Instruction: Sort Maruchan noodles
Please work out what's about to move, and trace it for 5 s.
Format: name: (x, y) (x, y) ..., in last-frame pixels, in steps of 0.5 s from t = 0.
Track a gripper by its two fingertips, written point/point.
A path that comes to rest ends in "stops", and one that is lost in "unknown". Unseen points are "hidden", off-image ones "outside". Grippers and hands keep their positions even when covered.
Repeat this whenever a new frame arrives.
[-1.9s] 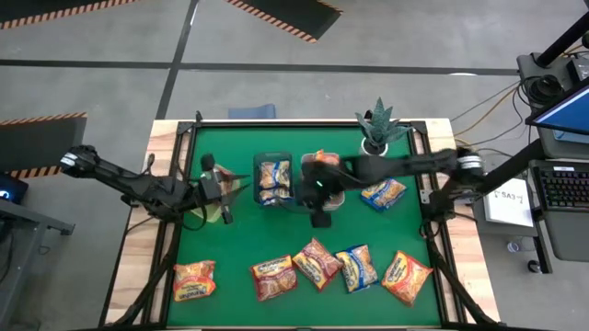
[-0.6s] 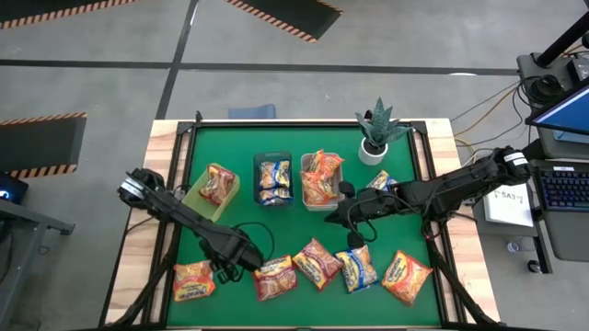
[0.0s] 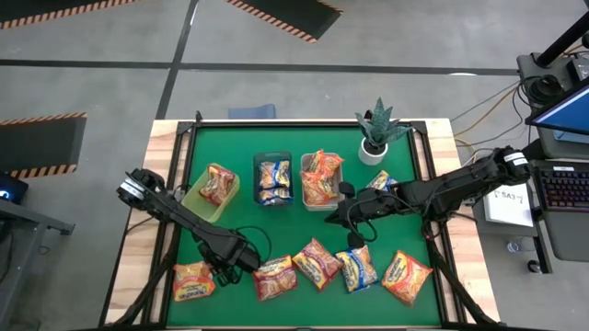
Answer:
orange noodle packet: (194, 280) (190, 283) (202, 275) (218, 264) (233, 253) (256, 240) (274, 231) (275, 235) (272, 241) stops
robot's left gripper: (205, 259)/(210, 268) (206, 267)/(209, 273) (220, 256)/(220, 256) (266, 221)/(266, 221) (225, 245)/(225, 245) (253, 249)/(253, 249) (267, 234)/(267, 234) (267, 241)/(267, 241) (261, 246)/(261, 246) (257, 249)/(257, 249) (254, 248)/(254, 248)
robot's right gripper: (325, 221)/(325, 221) (326, 221)/(326, 221) (325, 221)/(325, 221) (325, 220)/(325, 220) (325, 221)/(325, 221) (323, 222)/(323, 222) (319, 222)/(319, 222) (306, 230)/(309, 222) (285, 231)/(291, 220) (281, 233)/(288, 220) (281, 234)/(289, 222)

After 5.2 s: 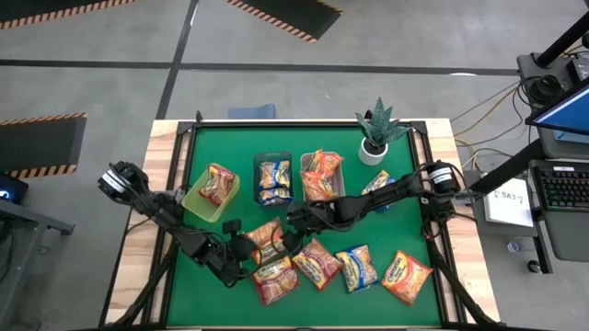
orange noodle packet: (267, 241) (267, 240) (266, 240) (265, 239) (266, 240) (286, 231) (315, 211) (319, 196) (320, 190) stops
robot's left gripper: (255, 248)/(255, 248) (253, 247)/(253, 247) (253, 246)/(253, 246) (255, 247)/(255, 247) (256, 250)/(256, 250) (261, 240)/(261, 240) (265, 234)/(265, 234) (271, 221)/(271, 221) (272, 218)/(272, 218) stops
robot's right gripper: (280, 236)/(287, 223) (279, 240)/(286, 227) (274, 243)/(282, 231) (267, 241)/(272, 233) (272, 237)/(273, 235) (289, 228)/(289, 228) (321, 210)/(321, 210) (332, 190)/(332, 190) (328, 190)/(328, 190) (326, 193)/(326, 193) (325, 196)/(325, 194)

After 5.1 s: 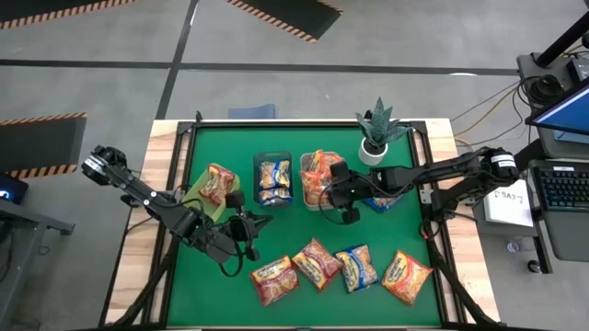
blue noodle packet: (383, 191) (383, 191) (383, 191) (383, 191) (383, 191) (383, 191) (383, 191) (382, 191) hidden (362, 188) (347, 185)
robot's left gripper: (273, 216)/(273, 216) (273, 215)/(273, 215) (273, 215)/(273, 215) (273, 215)/(273, 215) (274, 214)/(274, 214) (274, 214)/(274, 214) (275, 209)/(275, 209) (276, 202)/(276, 202) (278, 200)/(278, 200) (280, 196)/(280, 196) (286, 196)/(286, 196)
robot's right gripper: (326, 197)/(325, 193) (319, 201)/(318, 192) (315, 207)/(314, 202) (318, 203)/(318, 198) (349, 208)/(349, 205) (368, 196)/(372, 193) (371, 203)/(382, 195) (371, 205)/(381, 198) (376, 201)/(377, 201) (370, 192)/(370, 192) (348, 191)/(348, 191)

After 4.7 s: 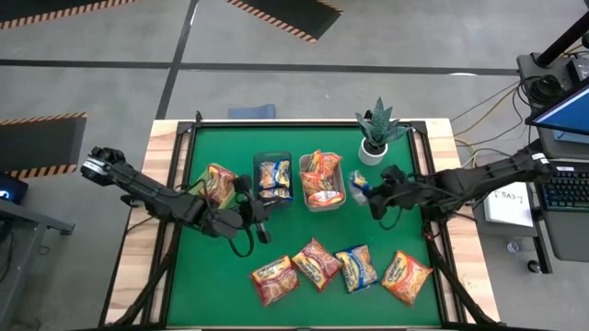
blue noodle packet: (362, 188) (338, 182) (314, 177) (308, 171) (307, 170) (304, 175) (300, 186) (295, 198) (298, 215) stops
robot's left gripper: (282, 198)/(282, 198) (290, 192)/(290, 193) (294, 187)/(301, 202) (291, 172)/(304, 186) (294, 171)/(303, 180) (298, 175)/(298, 176) (300, 182)/(300, 183) (287, 199)/(287, 199) (287, 218)/(287, 218) stops
robot's right gripper: (363, 192)/(363, 192) (336, 191)/(336, 191) (318, 180)/(318, 180) (311, 173)/(311, 172) (310, 174)/(310, 174) (309, 179)/(310, 176) (323, 182)/(328, 170) (329, 206)/(328, 189) (312, 219)/(309, 202) (301, 221)/(296, 205) (298, 212)/(297, 207)

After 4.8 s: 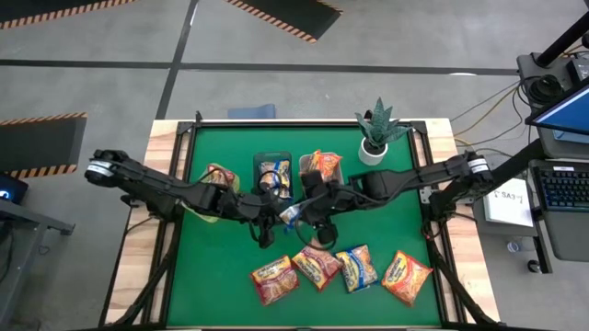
blue noodle packet: (296, 215) (296, 216) (291, 200) (281, 182) (273, 174) (272, 174) (272, 171) (273, 166) (273, 168) (273, 172) (274, 175)
robot's left gripper: (289, 219)/(289, 220) (289, 219)/(290, 220) (280, 203)/(281, 212) (258, 165)/(262, 176) (248, 158)/(252, 166) (235, 149)/(240, 157) stops
robot's right gripper: (298, 216)/(295, 203) (297, 211)/(297, 211) (295, 197)/(295, 197) (281, 166)/(281, 166) (273, 158)/(273, 158) (273, 167)/(273, 166) (272, 163)/(272, 163) (273, 153)/(275, 149) (270, 151)/(271, 149) (269, 166)/(269, 166) (269, 160)/(269, 160)

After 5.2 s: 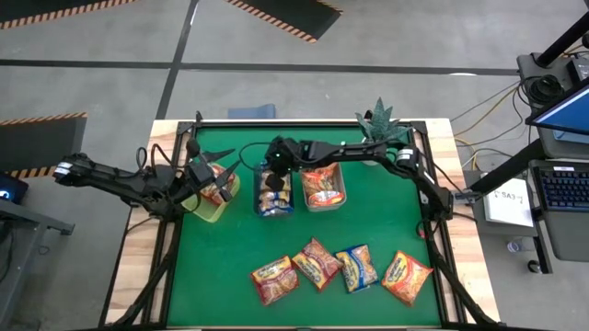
robot's left gripper: (236, 150)/(242, 158) (236, 149)/(241, 157) (236, 149)/(241, 157) (240, 150)/(245, 158) (273, 209)/(273, 218) (265, 262)/(264, 270) (274, 262)/(274, 273) (281, 255)/(283, 273) (283, 259)/(286, 276) (283, 262)/(285, 275) (283, 271)/(283, 272)
robot's right gripper: (271, 166)/(271, 166) (268, 155)/(268, 155) (271, 166)/(271, 166) (283, 176)/(283, 176) (313, 222)/(313, 222) (324, 216)/(324, 216) (338, 205)/(338, 205) (344, 202)/(344, 202) stops

